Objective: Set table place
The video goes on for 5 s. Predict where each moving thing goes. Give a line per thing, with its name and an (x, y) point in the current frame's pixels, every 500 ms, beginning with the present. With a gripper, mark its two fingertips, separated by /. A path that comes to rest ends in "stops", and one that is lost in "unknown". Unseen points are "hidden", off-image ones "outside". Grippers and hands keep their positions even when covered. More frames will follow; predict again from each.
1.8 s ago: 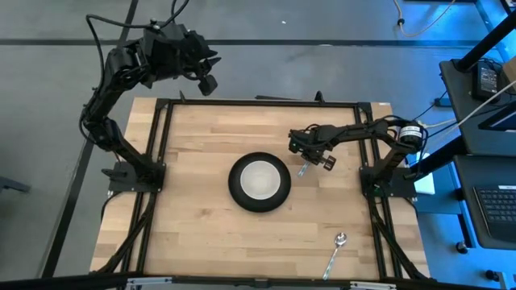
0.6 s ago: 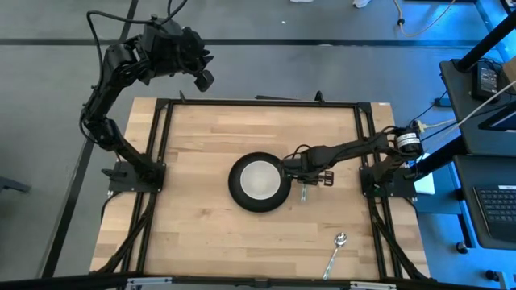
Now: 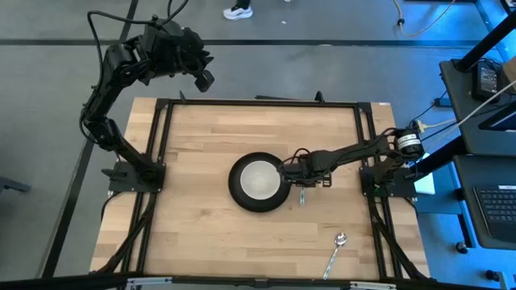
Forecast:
robot's right gripper: (301, 184)/(302, 184) (300, 185)/(302, 185) (303, 186)/(305, 186) (303, 186)/(305, 186) (303, 186)/(305, 186) (302, 186)/(305, 186) (300, 186)/(306, 187) (301, 186)/(309, 186) (292, 174)/(299, 176) (283, 178)/(289, 178) (294, 215)/(301, 217)

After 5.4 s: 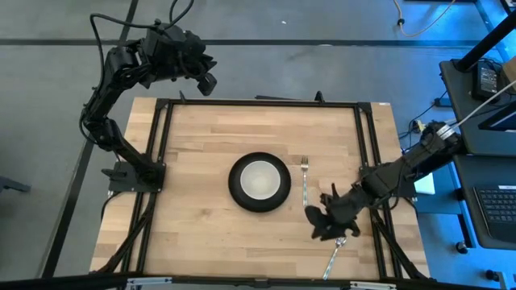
silver spoon: (335, 255) (335, 255) (335, 255) (335, 255) (335, 255) (330, 255) hidden hidden (313, 215) (301, 204) (289, 193)
robot's left gripper: (213, 59)/(215, 62) (212, 59)/(215, 62) (212, 59)/(215, 62) (211, 61)/(214, 65) (211, 62)/(214, 65) (211, 62)/(214, 65) (211, 62)/(214, 65) (205, 57)/(208, 61) (186, 65)/(189, 68) (182, 62)/(186, 65) (188, 75)/(191, 78)
robot's right gripper: (313, 238)/(321, 240) (321, 266)/(330, 265) (331, 255)/(340, 255) (327, 264)/(336, 263) (327, 265)/(336, 264) (329, 264)/(330, 264) (334, 263)/(335, 263) (341, 246)/(342, 245) (318, 215)/(319, 214) (305, 189)/(306, 188) (297, 198)/(298, 197)

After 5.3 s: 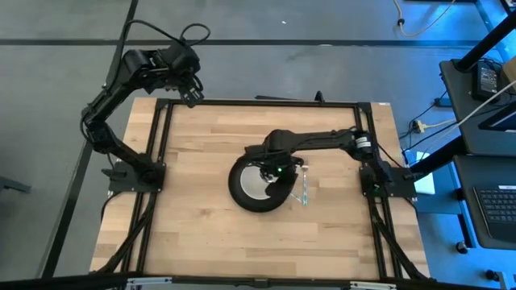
silver spoon: (281, 186) (273, 189) (270, 189) (268, 186) (265, 184) (263, 185) stops
robot's left gripper: (188, 78)/(191, 81) (189, 78)/(192, 81) (189, 78)/(192, 81) (192, 81)/(194, 84) (191, 81)/(194, 85) (191, 81)/(194, 85) (191, 80)/(194, 84) (191, 79)/(193, 82) (194, 88)/(197, 91) (153, 96)/(155, 99) (123, 97)/(125, 100)
robot's right gripper: (289, 194)/(290, 193) (277, 199)/(279, 198) (275, 205)/(277, 204) (272, 189)/(274, 188) (268, 191)/(270, 190) (264, 190)/(267, 190) (260, 179)/(264, 178) (262, 178)/(266, 176) (282, 181)/(284, 177) (306, 160)/(308, 155) (350, 137)/(348, 131)

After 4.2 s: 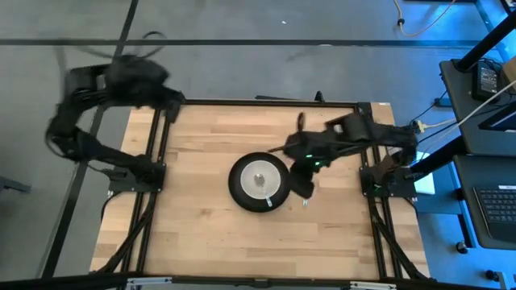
robot's left gripper: (183, 93)/(185, 96) (132, 93)/(134, 95) (131, 105)/(132, 108) (134, 113)/(135, 115) (138, 112)/(140, 114) (153, 109)/(155, 110) (168, 114)/(170, 116) (185, 125)/(187, 127) (199, 135)/(200, 138) stops
robot's right gripper: (289, 179)/(291, 173) (327, 150)/(327, 144) (339, 145)/(338, 138) (319, 157)/(318, 152) (330, 165)/(328, 161) (342, 167)/(339, 163) (333, 166)/(331, 162) stops

